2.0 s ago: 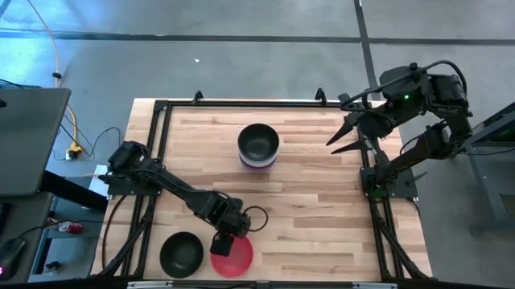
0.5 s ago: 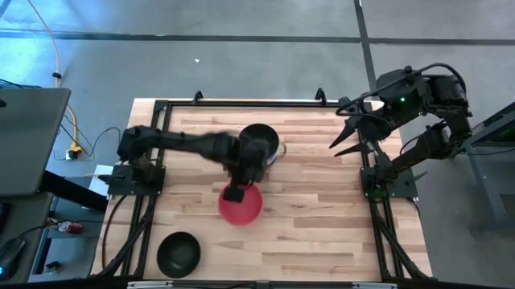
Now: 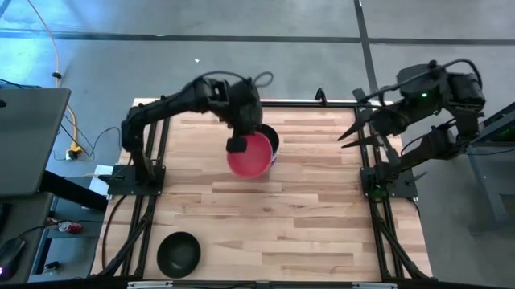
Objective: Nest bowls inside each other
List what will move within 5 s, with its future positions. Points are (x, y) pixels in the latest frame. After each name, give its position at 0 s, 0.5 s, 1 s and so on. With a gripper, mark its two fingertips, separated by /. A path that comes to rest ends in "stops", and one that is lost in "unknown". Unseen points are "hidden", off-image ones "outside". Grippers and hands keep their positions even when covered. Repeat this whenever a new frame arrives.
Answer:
red bowl: (249, 154) (254, 131) (257, 131) (259, 127) (259, 134) (255, 136) (256, 137) stops
robot's left gripper: (254, 134)/(254, 134) (256, 110)/(256, 110) (259, 112)/(259, 112) (260, 110)/(260, 110) (258, 117)/(258, 117) (253, 118)/(253, 118) (252, 120)/(252, 120) (253, 124)/(253, 124) (257, 122)/(257, 122) stops
robot's right gripper: (340, 148)/(337, 143) (346, 138)/(344, 133) (389, 113)/(388, 108) (406, 124)/(405, 119) (372, 149)/(371, 144) (339, 172)/(337, 168) (326, 185)/(324, 181) (319, 192)/(316, 189) (317, 192)/(316, 188) (326, 171)/(326, 167) (328, 168)/(328, 164)

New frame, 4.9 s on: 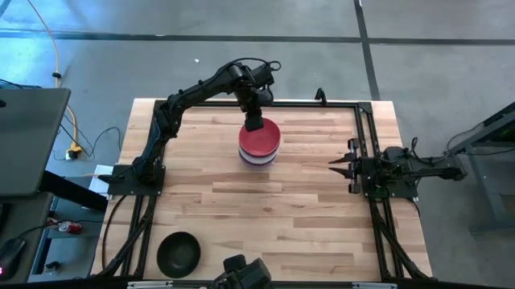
robot's left gripper: (258, 120)/(258, 120) (259, 121)/(259, 121) (255, 120)/(255, 122) (261, 113)/(262, 121) (245, 113)/(245, 125) (215, 157)/(213, 169) (196, 192)/(195, 203) (189, 215)/(188, 226) (187, 225)/(186, 236) (187, 227)/(186, 239) (190, 227)/(189, 234)

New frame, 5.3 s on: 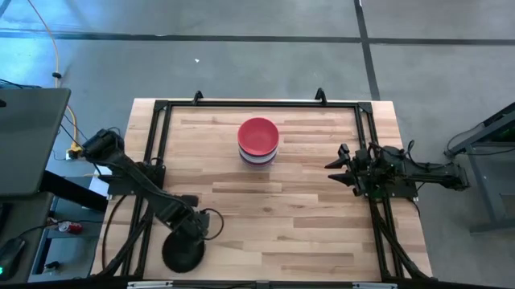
black bowl: (183, 250) (200, 230) (215, 194) (231, 157) (245, 127) (255, 125) (257, 133) stops
robot's left gripper: (191, 229)/(191, 229) (204, 212)/(204, 212) (216, 167)/(216, 167) (234, 123)/(234, 123) (244, 110)/(244, 110) (256, 108)/(256, 108) (255, 116)/(255, 116) (251, 117)/(251, 117) (260, 108)/(260, 116) (257, 113)/(257, 114) (256, 112)/(256, 115)

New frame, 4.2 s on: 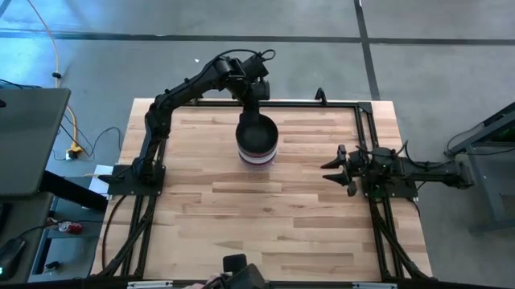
robot's left gripper: (259, 107)/(259, 114) (257, 114)/(257, 115) (259, 111)/(258, 117) (228, 92)/(225, 103) (199, 103)/(197, 114) (189, 118)/(189, 129) (186, 121)/(189, 130) (192, 115)/(196, 122) (202, 125)/(206, 133) (204, 136)/(206, 144) (194, 132)/(197, 140)
robot's right gripper: (322, 176)/(320, 168) (320, 177)/(318, 169) (323, 171)/(321, 162) (324, 167)/(323, 158) (321, 162)/(322, 153) (319, 165)/(319, 157) stops

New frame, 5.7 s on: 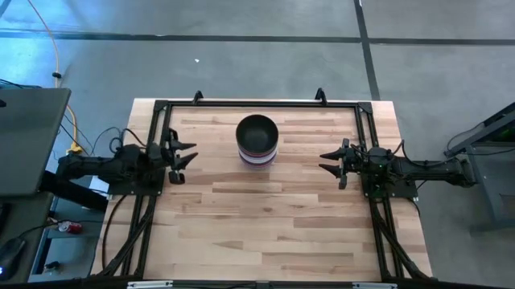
robot's left gripper: (197, 145)/(198, 152) (198, 150)/(200, 158) (202, 156)/(203, 164) (203, 153)/(204, 160) (204, 157)/(204, 164) stops

